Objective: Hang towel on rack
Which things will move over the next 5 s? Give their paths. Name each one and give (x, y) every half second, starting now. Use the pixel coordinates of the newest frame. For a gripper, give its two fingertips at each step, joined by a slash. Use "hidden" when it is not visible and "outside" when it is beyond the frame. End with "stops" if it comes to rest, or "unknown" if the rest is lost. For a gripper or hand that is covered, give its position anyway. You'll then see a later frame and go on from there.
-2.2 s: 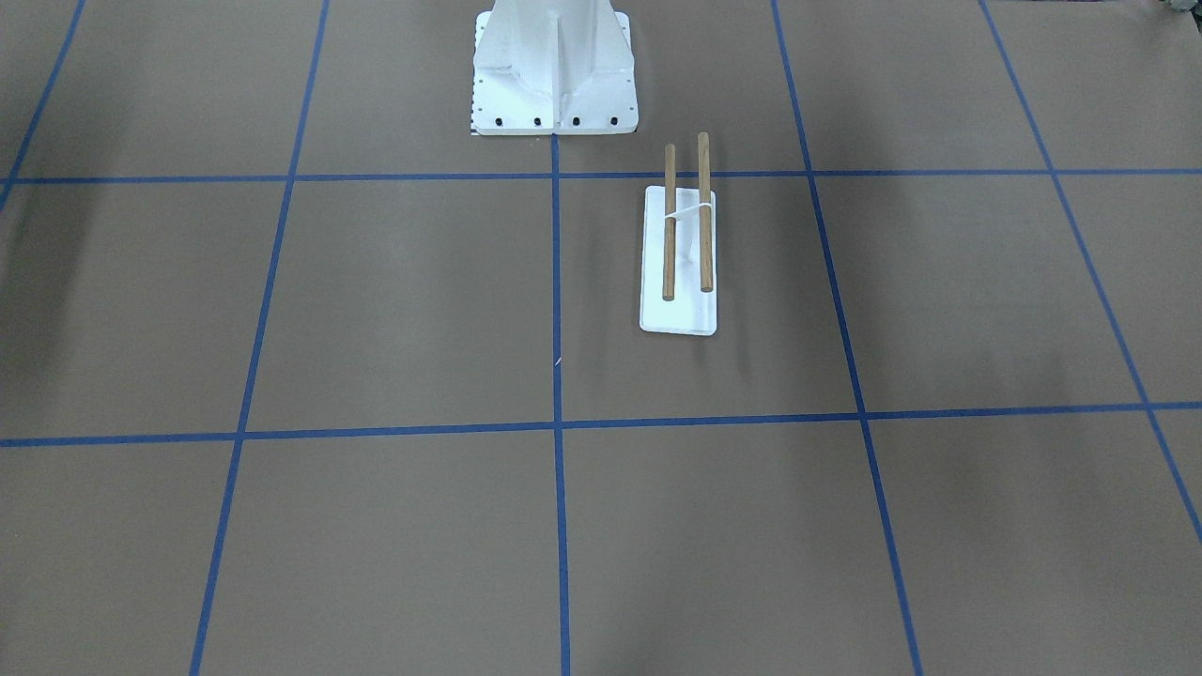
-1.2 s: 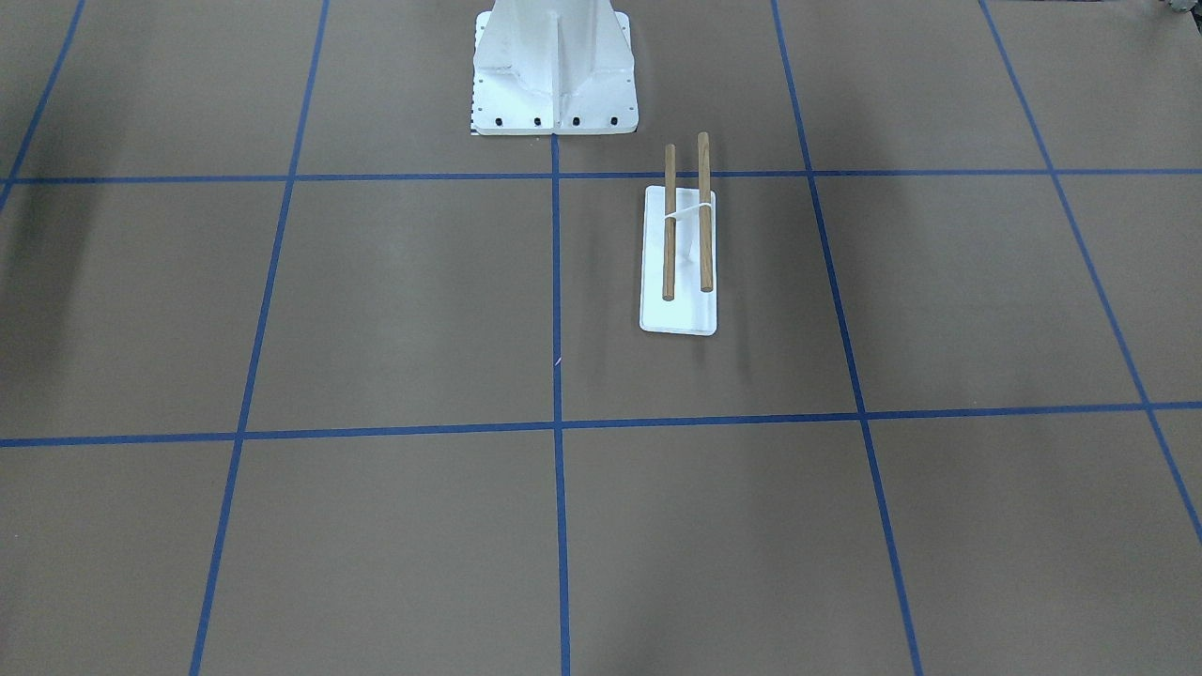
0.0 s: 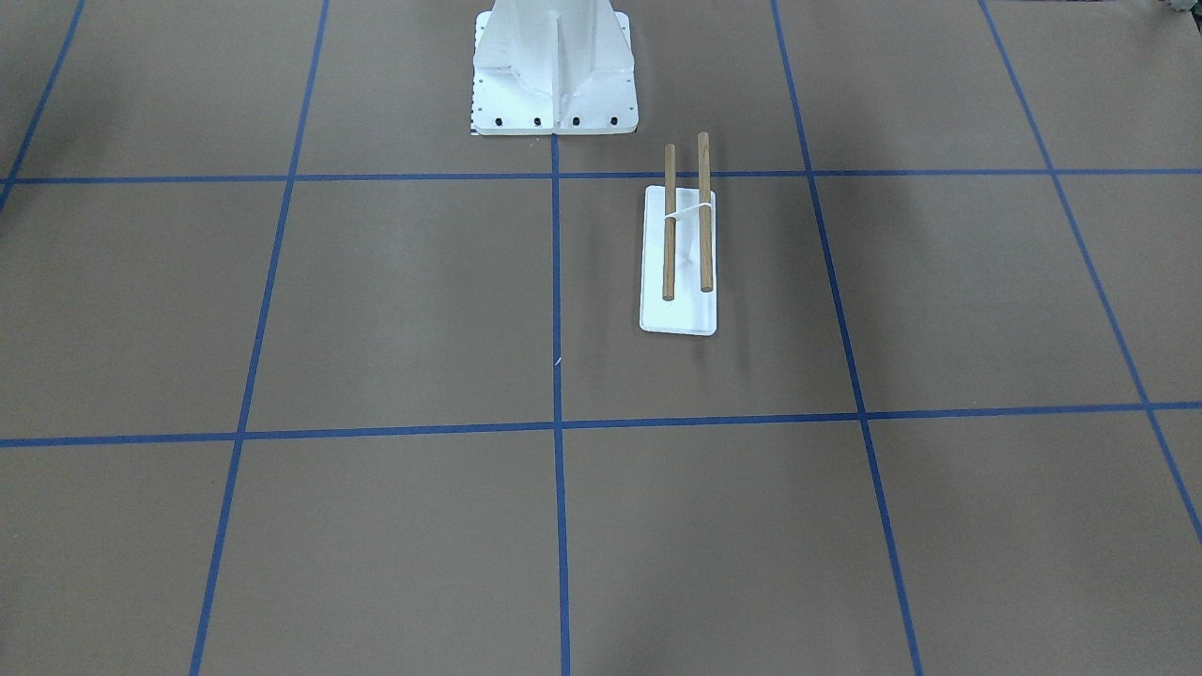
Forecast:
grey and blue towel: hidden hidden hidden hidden hidden hidden hidden hidden hidden (83, 404) (300, 396)
robot's left gripper: outside outside outside outside outside outside outside outside outside outside (1137, 308)/(1088, 298)
robot's right gripper: outside outside outside outside outside outside outside outside outside outside (259, 347)/(256, 349)

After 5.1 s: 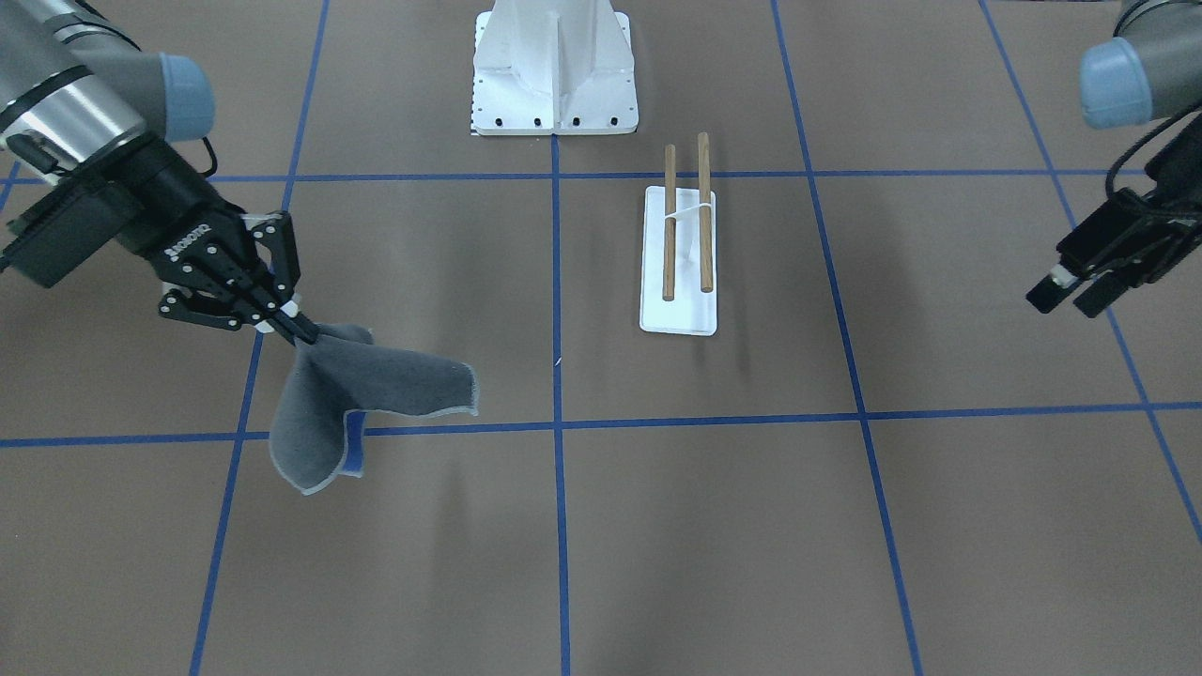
grey and blue towel: (353, 394) (429, 364) (505, 335) (564, 312) (565, 311) (567, 310) (587, 310) (619, 294) (660, 248) (689, 216) (688, 224)
robot's left gripper: (1078, 312)/(1034, 306) (807, 303)/(764, 311) (699, 300)/(670, 326) (631, 269)/(603, 299) (608, 267)/(586, 287) (594, 278)/(594, 278) (595, 279)/(595, 280) (625, 260)/(624, 261) (658, 202)/(657, 202) (694, 187)/(693, 186) (708, 209)/(708, 209)
robot's right gripper: (314, 341)/(312, 343) (476, 273)/(474, 275) (543, 243)/(540, 245) (549, 242)/(547, 244) (549, 242)/(547, 244) (551, 242)/(548, 243) (572, 220)/(530, 246) (523, 242)/(441, 275) (385, 302)/(292, 327) (279, 344)/(177, 372) (215, 352)/(109, 384)

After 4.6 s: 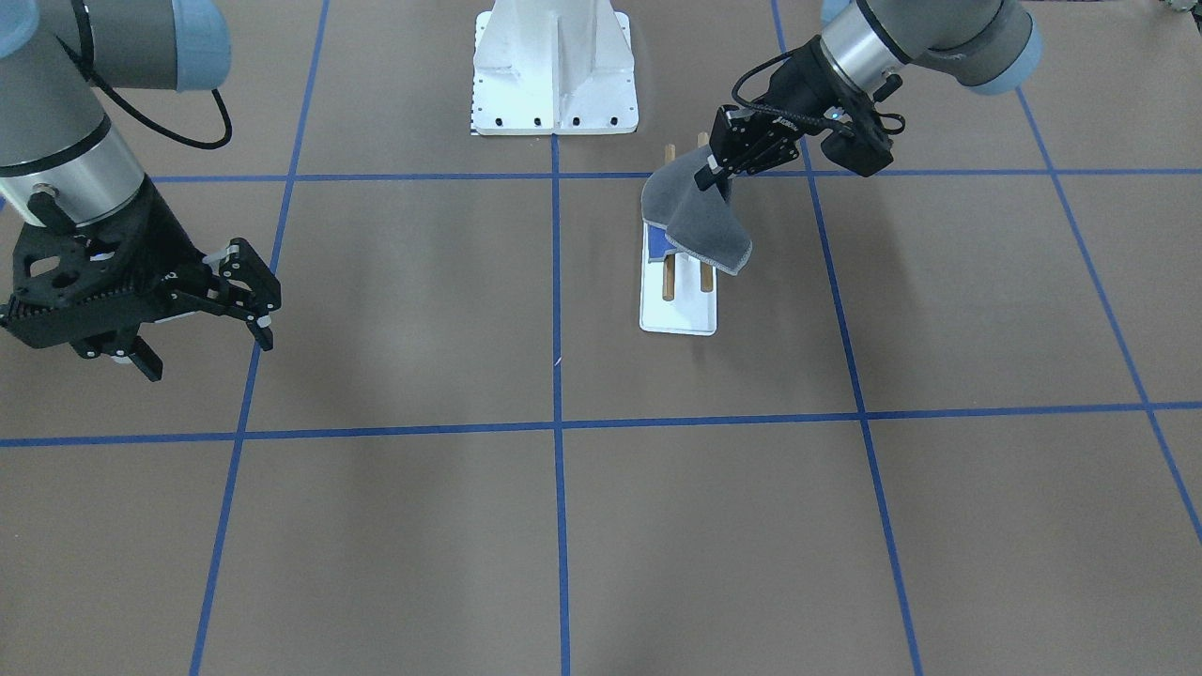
robot's left gripper: (698, 188)/(697, 187) (709, 213)/(708, 213) (734, 233)/(706, 224) (788, 270)/(744, 257) (910, 313)/(849, 296) (1117, 341)/(1039, 320) outside outside outside outside outside
robot's right gripper: (267, 346)/(165, 375) (210, 353)/(104, 385) (179, 354)/(72, 387) (134, 360)/(23, 386) (27, 372)/outside outside outside outside stops

